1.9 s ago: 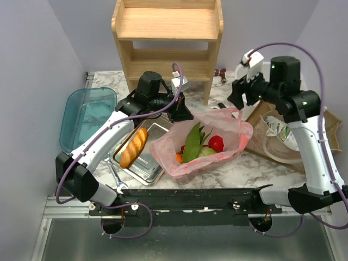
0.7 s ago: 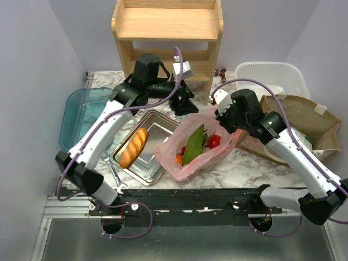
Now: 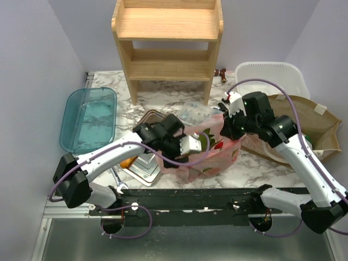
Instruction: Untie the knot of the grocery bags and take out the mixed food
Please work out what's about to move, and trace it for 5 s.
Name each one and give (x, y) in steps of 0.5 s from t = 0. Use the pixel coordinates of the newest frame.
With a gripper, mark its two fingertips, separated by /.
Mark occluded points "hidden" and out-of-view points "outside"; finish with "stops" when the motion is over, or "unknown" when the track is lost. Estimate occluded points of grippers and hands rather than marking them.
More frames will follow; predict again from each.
pink plastic grocery bag: (200, 149) (214, 135) (214, 138) (209, 151) (204, 162) (202, 158) (204, 156) (207, 156) (205, 156) (200, 153) (199, 156)
green leafy vegetable: (202, 146) (209, 133) (209, 134) (206, 145) (203, 154) (201, 153) (202, 153) (202, 153) (204, 146) (176, 86) (135, 99)
red chili pepper: hidden (202, 136) hidden hidden hidden (205, 153) (206, 154) (207, 154) (203, 157) (200, 155) (199, 155)
round green cabbage: hidden (218, 144) (217, 142) (212, 155) (207, 166) (206, 164) (208, 162) hidden (207, 165) stops
red apple: (217, 146) (223, 136) (224, 137) hidden hidden hidden hidden (220, 158) (219, 154) hidden hidden
robot's left gripper: (178, 155)/(178, 168) (184, 123)/(184, 141) (196, 146)/(196, 150) (171, 195)/(171, 195) (190, 156)/(189, 168) (192, 159)/(194, 165) (191, 152)/(198, 165) (196, 157)/(197, 158) (193, 156)/(194, 159) (189, 100)/(190, 102) (94, 107)/(96, 108)
robot's right gripper: (222, 132)/(222, 132) (223, 126)/(223, 125) (225, 128)/(225, 128) (227, 145)/(227, 144) (230, 150)/(230, 149) (221, 130)/(221, 130) (232, 147)/(232, 146) (233, 147)/(233, 147) (230, 142)/(230, 142) (224, 138)/(224, 138) (221, 138)/(221, 137)

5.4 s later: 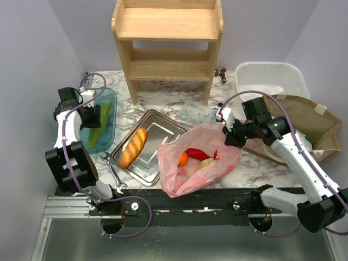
pink plastic grocery bag: (198, 159) (200, 169) (201, 167) (198, 162) (198, 156) stops
orange: (182, 159) (182, 160) hidden hidden hidden hidden (195, 131) (204, 120) (208, 122) (208, 122) (205, 122)
robot's left gripper: (88, 124)/(100, 125) (142, 116)/(150, 140) (188, 164)/(184, 174) (185, 152)/(180, 166) (180, 151)/(177, 160) (184, 143)/(182, 156) (191, 128)/(191, 143) (200, 115)/(201, 130) (203, 117)/(203, 132) (207, 119)/(206, 133) (200, 116)/(199, 131)
robot's right gripper: (225, 143)/(225, 142) (231, 155)/(231, 155) (230, 153)/(230, 153) (228, 149)/(228, 148) (227, 149)/(228, 148) (221, 147)/(230, 133) (216, 132)/(224, 111) (209, 137)/(212, 114) (207, 135)/(210, 115) (205, 134)/(207, 117) (201, 131)/(203, 113)

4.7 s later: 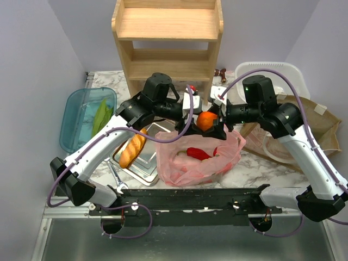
orange: (207, 122) (205, 121) (213, 112) (243, 79) (252, 70) (266, 80) (281, 90) (281, 91) (276, 87) stops
red chili pepper: (199, 154) (199, 154) (199, 154) (199, 154) (199, 154) hidden hidden hidden (209, 147) (170, 110) (121, 97)
robot's left gripper: (204, 117)/(203, 131) (200, 117)/(198, 132) (179, 109)/(181, 125) (173, 112)/(177, 129) (188, 137)/(185, 156) (189, 140)/(186, 156) (193, 149)/(191, 162) (192, 151)/(191, 157) (196, 140)/(196, 144) (184, 143)/(184, 148) (107, 107)/(112, 108)
robot's right gripper: (204, 132)/(206, 115) (201, 132)/(202, 114) (208, 126)/(213, 109) (232, 80)/(246, 71) (242, 73)/(259, 66) (230, 86)/(245, 76) (214, 132)/(221, 122) (217, 136)/(224, 128) (217, 131)/(224, 123) (217, 126)/(225, 119) (216, 123)/(227, 111)

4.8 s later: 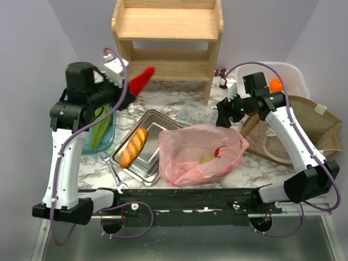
pink plastic grocery bag: (201, 155) (201, 156) (201, 155) (203, 162) (205, 170) (204, 170) (202, 162) (201, 159) (202, 160) (202, 160) (198, 155)
red chili pepper: (140, 82) (93, 120) (82, 134) (83, 134) stops
red apple: (221, 153) (221, 153) (221, 153) hidden hidden hidden (220, 153) (219, 153) hidden hidden (209, 148)
robot's left gripper: (133, 94)/(138, 97) (88, 129)/(93, 129) (89, 125)/(107, 125) (158, 125)/(162, 149) (195, 145)/(192, 158) (227, 155)/(225, 159) (175, 152)/(174, 153) (196, 152)/(191, 164) (205, 153)/(196, 170) (214, 158)/(204, 174) (192, 154)/(191, 157)
robot's right gripper: (216, 124)/(226, 115) (210, 136)/(217, 121) (213, 135)/(215, 131) (207, 124)/(207, 124) (215, 141)/(215, 141) (211, 132)/(211, 132) (216, 134)/(216, 134) (215, 142)/(215, 142) (215, 142)/(215, 142) (216, 143)/(216, 143) (218, 144)/(218, 143)

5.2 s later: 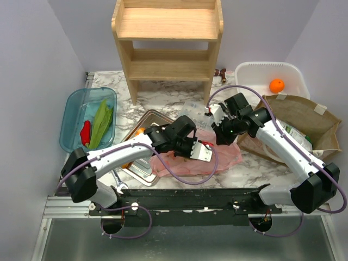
pink plastic grocery bag: (196, 153) (195, 152) (193, 152) (192, 151) (192, 153) (195, 155) (198, 155) (203, 154) (204, 153) (198, 151) (194, 149)
round green cabbage: hidden (172, 104) (110, 108) (91, 112) hidden (84, 103) stops
red apple: (209, 148) (210, 147) (210, 148) (211, 148) (206, 150) (207, 148) (211, 146) hidden hidden hidden (188, 117)
robot's left gripper: (192, 149)/(190, 154) (190, 120)/(191, 127) (91, 101)/(97, 102) (81, 109)/(95, 111) (115, 92)/(128, 109) (194, 155)/(194, 157) (203, 147)/(200, 156) (215, 139)/(209, 154) (208, 142)/(204, 153) (206, 136)/(203, 150) (192, 107)/(196, 121)
robot's right gripper: (217, 143)/(218, 142) (217, 142)/(217, 142) (215, 141)/(215, 141) (212, 135)/(212, 134) (211, 136)/(211, 136) (214, 144)/(214, 144) (216, 139)/(216, 139) (218, 136)/(218, 135) (220, 134)/(220, 134) (214, 130)/(215, 129) (207, 115)/(220, 101)

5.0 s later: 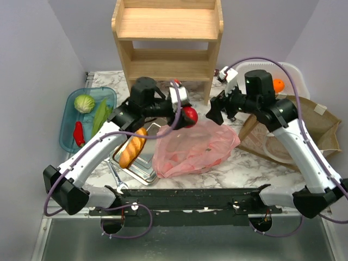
pink plastic grocery bag: (194, 149) (194, 152) (194, 152) (194, 152) (194, 151) (194, 151) (194, 151) (194, 151) (190, 163) stops
red apple: (188, 117) (197, 117) (200, 118) (207, 111) (233, 77) (261, 51) (247, 82) (245, 85) stops
robot's left gripper: (193, 108)/(196, 122) (200, 106)/(202, 112) (203, 108)/(205, 112) (206, 108)/(208, 112) (175, 87)/(184, 100) (166, 96)/(177, 113) (162, 102)/(173, 119) (175, 132)/(176, 150) (172, 168)/(170, 177) (171, 166)/(167, 179) (182, 144)/(178, 167)
robot's right gripper: (207, 115)/(220, 101) (208, 137)/(217, 114) (202, 130)/(209, 107) (200, 124)/(205, 109) (240, 74)/(254, 65) (256, 53)/(271, 50) (247, 70)/(265, 68) (239, 79)/(253, 73) (211, 150)/(214, 143) (218, 156)/(221, 149) (219, 116)/(229, 99)

